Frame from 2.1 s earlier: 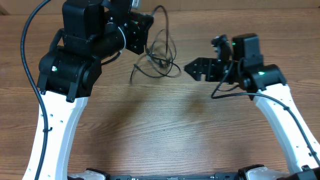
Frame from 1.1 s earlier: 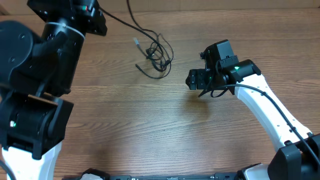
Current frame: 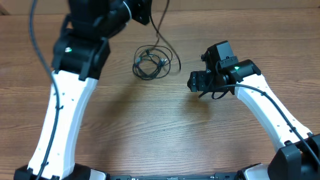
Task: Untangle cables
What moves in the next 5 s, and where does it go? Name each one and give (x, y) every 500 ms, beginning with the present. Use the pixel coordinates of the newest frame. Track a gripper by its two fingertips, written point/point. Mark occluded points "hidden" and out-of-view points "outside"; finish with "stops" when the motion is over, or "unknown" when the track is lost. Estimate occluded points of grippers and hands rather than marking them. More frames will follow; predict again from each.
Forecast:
long black cable with silver plugs: (162, 30) (142, 30) (90, 65) (67, 74) (51, 68) (40, 63) (55, 70) (58, 71) (66, 76) (83, 84) (83, 84)
robot's left gripper: outside outside (45, 28)/(46, 28) outside outside (6, 45)/(6, 45) (36, 63)/(36, 63) (36, 63)/(36, 63) (35, 61)/(35, 61) (27, 69)/(46, 50) (77, 52)/(98, 43)
robot's right gripper: (190, 85)/(208, 85) (190, 86)/(209, 86) (190, 86)/(209, 87) (191, 87)/(209, 87) (191, 88)/(210, 88) (191, 88)/(210, 88) (191, 89)/(210, 89) (191, 89)/(210, 89) (191, 89)/(210, 89) (191, 89)/(210, 90) (212, 93)/(226, 96)

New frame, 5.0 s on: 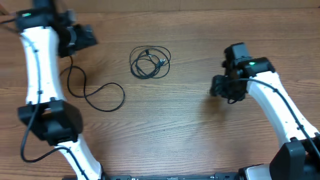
long black cable with silver plugs: (83, 84) (83, 84) (82, 84) (69, 88) (61, 90) stops
robot's left gripper: (77, 52)/(98, 43) (117, 64)/(142, 65) (128, 92)/(150, 93) (87, 102)/(110, 97) (83, 91)/(104, 83) (114, 57)/(133, 56) (121, 54)/(140, 56) (122, 58)/(139, 59) (130, 54)/(142, 55) (133, 55)/(141, 55) (137, 53)/(137, 53)
robot's right gripper: (212, 93)/(226, 96) (228, 93)/(242, 98) stops

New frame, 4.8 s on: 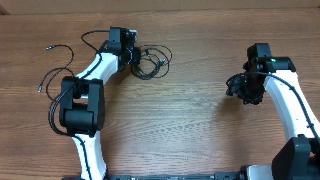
black USB cable: (150, 64) (150, 62) (160, 71) (164, 78) (159, 81) (162, 82) (166, 83) (167, 89) (174, 96) (176, 98) (177, 98)
thin black cable with white tag: (154, 60) (155, 54) (168, 60) (175, 58) (165, 57) (176, 59) (177, 60) (179, 62) (190, 88) (193, 92) (194, 91)
robot's left gripper: (137, 55)/(139, 55) (144, 42)/(144, 42) (164, 34)/(164, 34) (172, 34)/(172, 34) (161, 34)/(161, 34) (178, 36)/(178, 36) (178, 34)/(178, 34) (180, 29)/(180, 29) outside (126, 32)/(126, 32) (164, 68)/(167, 69)
robot's right gripper: (228, 94)/(243, 100) (225, 90)/(241, 97) (190, 70)/(204, 72) (182, 76)/(184, 76) (165, 81)/(174, 81) (164, 79)/(166, 79) (173, 78)/(179, 79) (164, 77)/(170, 78) (189, 91)/(199, 93) (194, 88)/(204, 90) (214, 84)/(226, 91)

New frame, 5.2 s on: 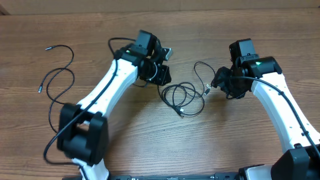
black USB cable: (177, 98) (177, 98) (177, 98) (177, 98) (178, 99) (180, 100) (180, 90) (180, 75) (183, 63) (176, 49) (162, 53)
thin black cable with white tag: (194, 91) (194, 91) (194, 91) (194, 91) (193, 91) (192, 90) (193, 83) (195, 74) (196, 68) (191, 61) (184, 67)
robot's left gripper: (165, 80)/(169, 81) (159, 89)/(166, 90) (159, 84)/(168, 88) (160, 84)/(169, 88) (160, 91)/(168, 95) (165, 96)/(169, 99) (170, 79)/(170, 79) (186, 54)/(186, 54) (191, 44)/(191, 44) (150, 14)/(150, 14) (166, 24)/(166, 24)
robot's right gripper: (213, 84)/(226, 91) (213, 85)/(226, 91) (214, 85)/(226, 91) (214, 85)/(226, 91) (214, 85)/(226, 91) (214, 85)/(226, 92) (213, 85)/(227, 92) (197, 77)/(210, 82) (195, 77)/(206, 81) (201, 83)/(214, 90) (182, 73)/(192, 76)

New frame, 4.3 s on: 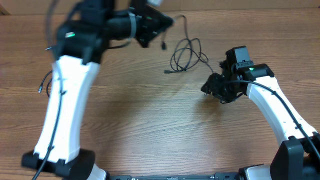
black USB cable: (181, 48) (167, 52) (154, 56) (140, 60) (130, 62) stops
thin black cable with white tag: (194, 59) (187, 65) (180, 71) (174, 77) stops
robot's left gripper: (167, 20)/(167, 20) (162, 22)/(162, 22) (165, 24)/(165, 24) (108, 28)/(108, 28) (110, 34)/(111, 34) (124, 50)/(124, 50) (122, 57)/(133, 55) (110, 53)/(129, 47) (130, 49)/(144, 46) (138, 61)/(152, 59) (138, 63)/(151, 62)
robot's right gripper: (204, 90)/(213, 94) (184, 74)/(195, 78) (181, 74)/(189, 76) (200, 91)/(212, 94) (210, 91)/(224, 96) stops

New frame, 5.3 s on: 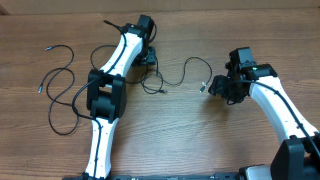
black USB cable: (129, 63) (128, 63) (128, 64) (73, 51) (48, 64) (57, 76) stops
robot's left gripper: (138, 64)/(150, 64) (140, 68)/(147, 68) (141, 72)/(141, 72) (60, 45)/(60, 45) (38, 49)/(38, 49) (40, 44)/(48, 38) (38, 43)/(61, 25) (96, 14)/(122, 11) (162, 38)/(180, 49) (178, 63)/(191, 73) (179, 70)/(189, 77)
robot's right gripper: (210, 91)/(224, 96) (210, 92)/(224, 96) (210, 92)/(224, 97) (211, 93)/(225, 98) (211, 94)/(225, 98) (211, 94)/(225, 99) (212, 96)/(224, 100) (233, 87)/(249, 96) (246, 91)/(261, 103) stops

